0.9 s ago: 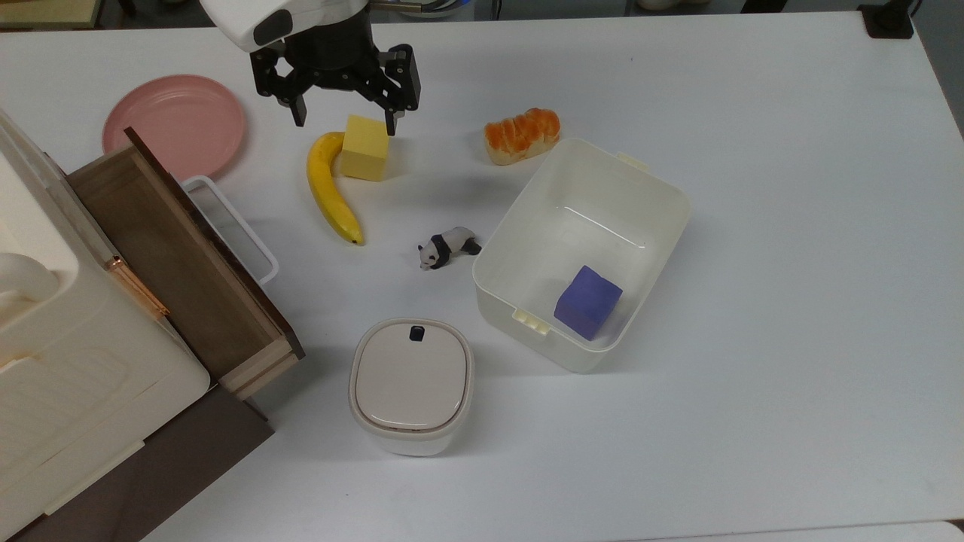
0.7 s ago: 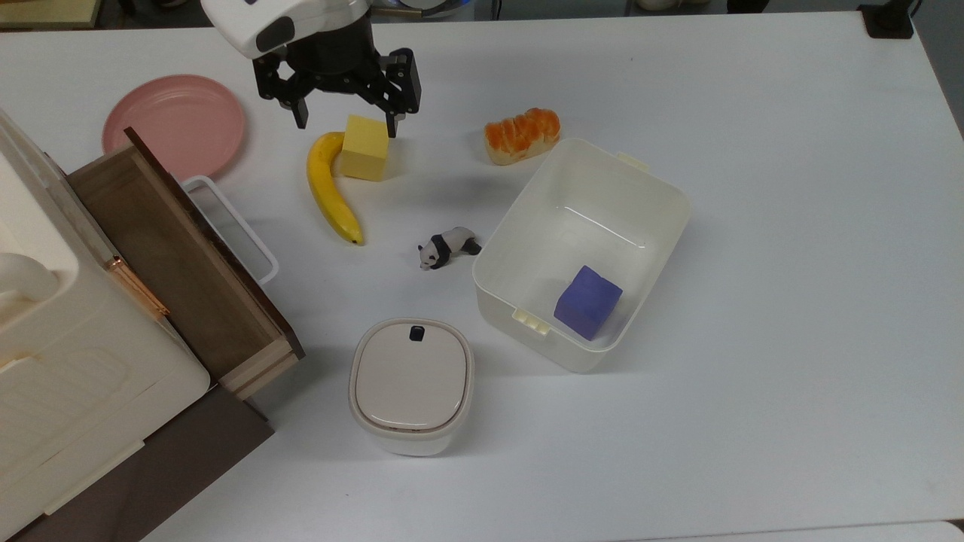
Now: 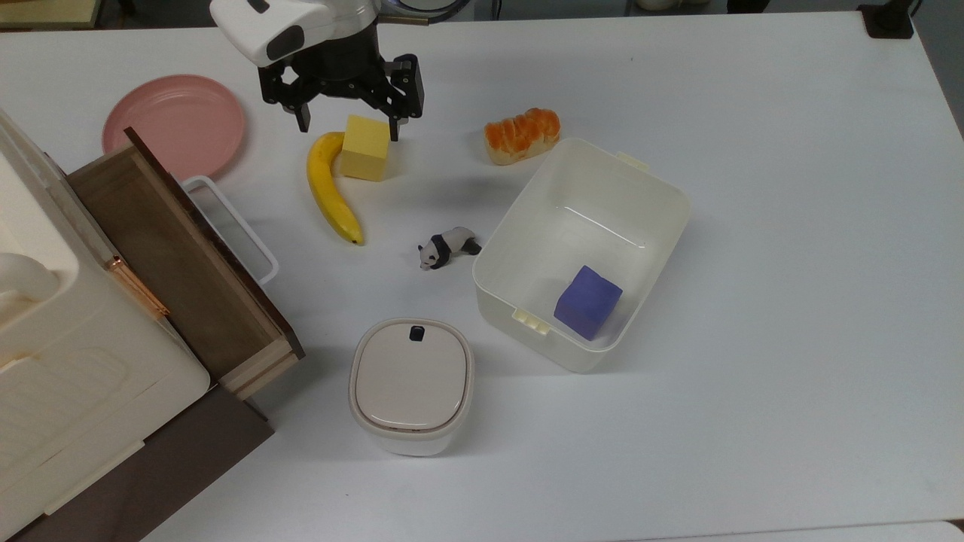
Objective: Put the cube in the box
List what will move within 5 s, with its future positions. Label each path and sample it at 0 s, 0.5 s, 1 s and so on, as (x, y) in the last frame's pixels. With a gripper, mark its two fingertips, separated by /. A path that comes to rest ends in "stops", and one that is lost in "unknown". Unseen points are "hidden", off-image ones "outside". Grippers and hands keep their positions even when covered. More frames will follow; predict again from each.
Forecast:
yellow cube: (364, 148) (364, 148) (364, 148) (364, 148) (364, 148) (361, 150) (355, 154) (356, 151) (420, 134) (550, 183) (604, 242)
gripper: (308, 124)/(390, 132) (311, 127)/(392, 134) (296, 118)/(373, 118) (295, 99)/(366, 98) (324, 116)/(389, 111) (339, 132)/(399, 127) (324, 146)/(366, 143) (326, 147)/(364, 147) (388, 110)/(436, 107) (522, 173)/(568, 167) (543, 200)/(616, 196)

